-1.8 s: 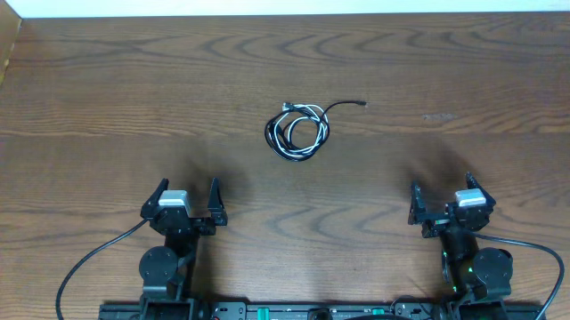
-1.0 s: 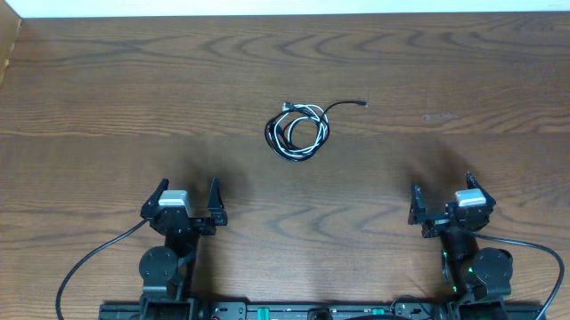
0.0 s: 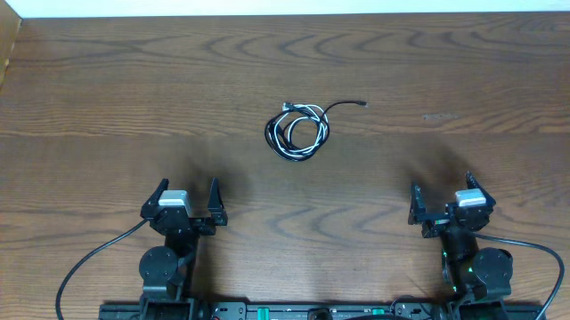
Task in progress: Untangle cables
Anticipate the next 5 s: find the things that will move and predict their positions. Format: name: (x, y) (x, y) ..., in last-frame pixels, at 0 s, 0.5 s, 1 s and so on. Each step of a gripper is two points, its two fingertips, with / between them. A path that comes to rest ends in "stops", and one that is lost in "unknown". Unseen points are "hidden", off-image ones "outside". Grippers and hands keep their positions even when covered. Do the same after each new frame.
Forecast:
robot's left gripper: (168, 180)/(215, 180) (168, 180)/(215, 180) (168, 180)/(215, 180) (168, 180)/(215, 180) (168, 180)/(215, 180) (170, 182)/(216, 181) (170, 187)/(216, 185) (167, 174)/(215, 172) (169, 180)/(217, 177) (168, 168)/(216, 165) (201, 140)/(244, 140)

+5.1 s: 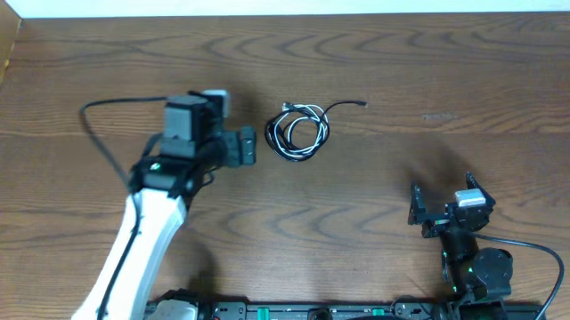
black cable: (303, 131) (303, 131) (303, 131) (303, 131) (304, 131) (309, 133) (317, 146) (326, 168) (337, 177) (349, 187) (349, 187)
white cable: (301, 130) (301, 130) (301, 130) (301, 130) (302, 130) (305, 132) (314, 144) (322, 165) (335, 175) (348, 184) (349, 184)
robot's left gripper: (213, 133)/(255, 135) (237, 136)/(277, 142) (242, 141)/(279, 146) (246, 136)/(283, 139) (256, 133)/(290, 131) (274, 139)/(288, 139) (281, 148)/(285, 148) (289, 166)/(291, 166) (303, 175)/(304, 175) (324, 180)/(325, 180) (324, 180)/(325, 180)
robot's right gripper: (414, 182)/(463, 175) (414, 182)/(463, 175) (414, 182)/(463, 175) (414, 182)/(463, 175) (414, 182)/(463, 175) (414, 182)/(463, 175) (414, 182)/(463, 175) (414, 182)/(463, 175) (411, 180)/(461, 170) (397, 188)/(438, 179) (392, 183)/(431, 179)

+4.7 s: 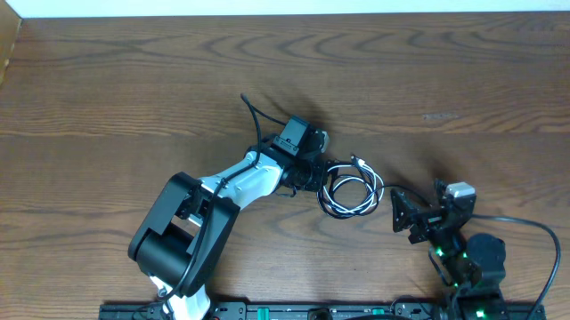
black cable: (354, 190) (346, 184) (342, 181) (344, 183) (342, 183) (339, 184) (331, 185) (327, 181) (328, 175) (324, 178) (334, 180)
white cable: (354, 188) (346, 181) (342, 178) (344, 180) (342, 179) (340, 178) (331, 181) (322, 179) (316, 172) (320, 173) (320, 180)
robot's left gripper: (324, 180)/(325, 180) (321, 178)/(323, 178) (310, 170)/(312, 170) (315, 174)/(317, 174) (314, 176)/(316, 176) (313, 177)/(315, 177) (304, 180)/(305, 180) (270, 161)/(271, 161) (257, 145)/(258, 145) (250, 148)/(254, 148) (251, 155)/(270, 153)
robot's right gripper: (393, 190)/(432, 183) (387, 181)/(426, 181) (373, 166)/(399, 165) (352, 182)/(369, 187) (342, 192)/(356, 200) (348, 194)/(351, 196) (358, 201)/(358, 201) (376, 193)/(376, 193) (415, 170)/(415, 170) (417, 173)/(417, 173) (409, 182)/(409, 182)

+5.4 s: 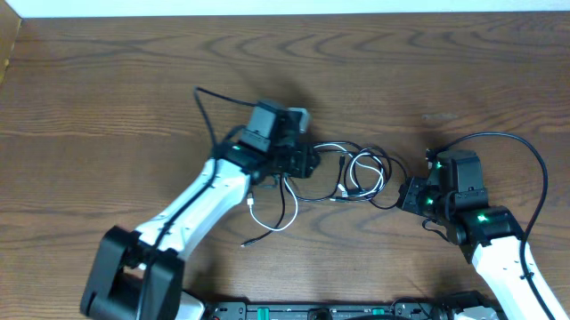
black cable: (335, 181) (335, 181) (335, 181) (335, 181) (335, 181) (336, 182) (335, 184) (333, 186) (332, 188) (332, 191) (332, 193)
robot's left gripper: (301, 156)/(318, 159) (343, 163)/(357, 170) (347, 155)/(362, 162) (350, 156)/(365, 164) (349, 162)/(364, 170) (352, 165)/(367, 173) (359, 172)/(366, 175) (355, 174)/(356, 175) (333, 170)/(334, 171) (333, 171)/(337, 173) (330, 171)/(346, 177)
robot's right gripper: (403, 188)/(403, 188) (402, 189)/(402, 189) (402, 189)/(402, 189) (402, 189)/(402, 189) (402, 189)/(402, 189) (402, 190)/(402, 190) (403, 191)/(403, 191) (408, 195)/(408, 195) (404, 188)/(421, 193) (386, 189)/(402, 191) (383, 191)/(400, 194)

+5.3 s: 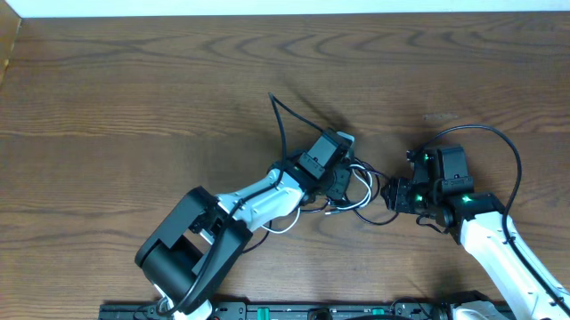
black cable: (332, 195) (337, 196) (337, 196) (340, 197) (341, 198) (342, 200) (341, 200) (338, 201) (331, 204) (327, 207) (327, 207)
white cable: (324, 189) (329, 192) stops
robot's left gripper: (334, 171)/(350, 178) (337, 171)/(353, 179) (339, 170)/(355, 178) (346, 174)/(361, 183) (351, 169)/(366, 178) (353, 176)/(363, 181) (354, 179)/(357, 180) (347, 181)/(349, 182) (359, 174)/(361, 174) (354, 191)/(355, 192) (360, 193)/(361, 194)
robot's right gripper: (383, 191)/(400, 194) (383, 191)/(400, 194) (383, 191)/(400, 194) (382, 191)/(400, 194) (382, 191)/(400, 194) (383, 192)/(400, 195) (383, 193)/(400, 196) (382, 193)/(401, 196) (370, 192)/(389, 192) (381, 184)/(397, 187) (363, 189)/(381, 191)

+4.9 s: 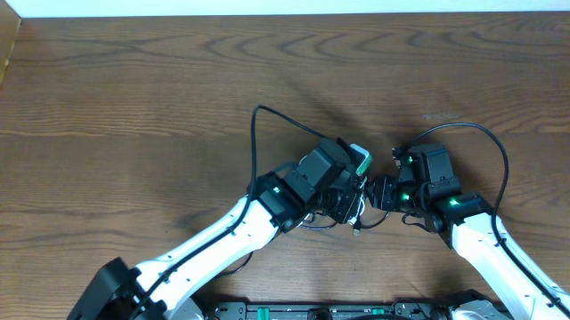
black cable: (326, 208) (331, 205) (346, 212) (348, 212) (349, 212) (351, 212) (351, 212) (351, 214) (350, 214) (349, 206) (338, 203)
white cable: (330, 195) (339, 191) (353, 200) (356, 198) (357, 198) (358, 198) (358, 198) (358, 200) (357, 200) (356, 196) (352, 196)
robot's left gripper: (359, 194)/(360, 195) (370, 197)/(371, 198) (336, 188)/(337, 189) (301, 167)/(304, 169) (334, 175)/(354, 186) (360, 193)/(379, 207) (368, 199)/(383, 211) (370, 196)/(380, 203) (369, 195)/(370, 196) (376, 181)/(377, 183) (320, 163)/(322, 164)
robot's right gripper: (366, 188)/(383, 191) (359, 179)/(375, 180) (395, 198)/(413, 203) (383, 185)/(405, 191) (383, 186)/(407, 193) (413, 189)/(439, 204) (413, 190)/(438, 204) (412, 190)/(437, 204) (408, 192)/(434, 205) (393, 190)/(419, 196) (419, 199)/(444, 210)

